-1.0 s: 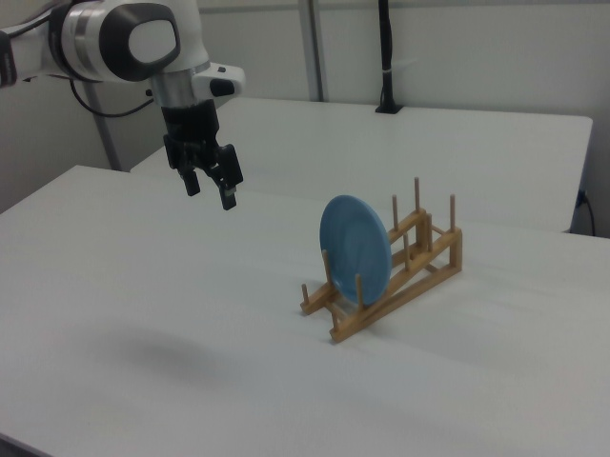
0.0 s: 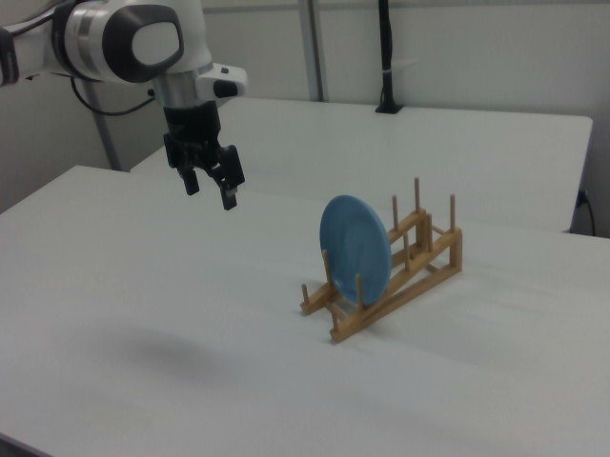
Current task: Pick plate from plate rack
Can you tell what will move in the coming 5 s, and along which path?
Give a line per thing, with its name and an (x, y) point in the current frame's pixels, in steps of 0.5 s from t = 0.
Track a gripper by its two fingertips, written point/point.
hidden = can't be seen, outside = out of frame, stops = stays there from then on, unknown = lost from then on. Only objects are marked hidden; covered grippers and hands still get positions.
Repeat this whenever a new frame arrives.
blue plate: (356, 250) (356, 250) (356, 250) (356, 250) (357, 250) (360, 248) (360, 239) (351, 211) (338, 187) (256, 215) (173, 244)
gripper: (231, 208)/(197, 195) (262, 186)/(221, 178) (313, 162)/(269, 171) (369, 168)/(333, 186) (393, 193)/(366, 213) (390, 200)/(375, 212) (386, 206)/(381, 210) (384, 178)/(381, 181) (365, 154)/(362, 156) (278, 159)/(275, 159) (194, 239)/(192, 238)

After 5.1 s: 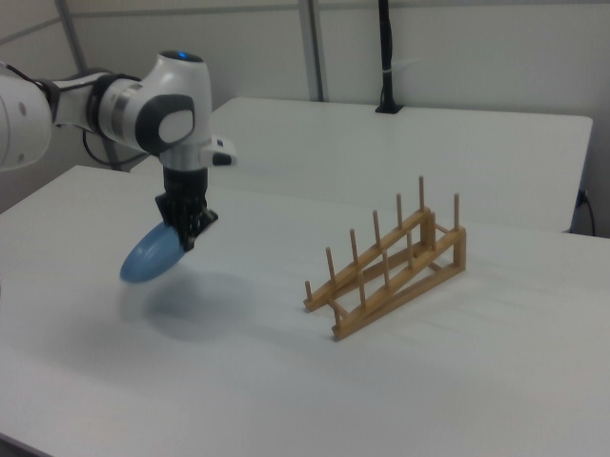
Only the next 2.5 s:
blue plate: (158, 249) (165, 289) (171, 320) stops
gripper: (190, 250)/(187, 249) (205, 311)/(202, 310) (222, 338)/(210, 334) (245, 316)/(205, 303) (241, 236)/(200, 231) (224, 227)/(185, 222)

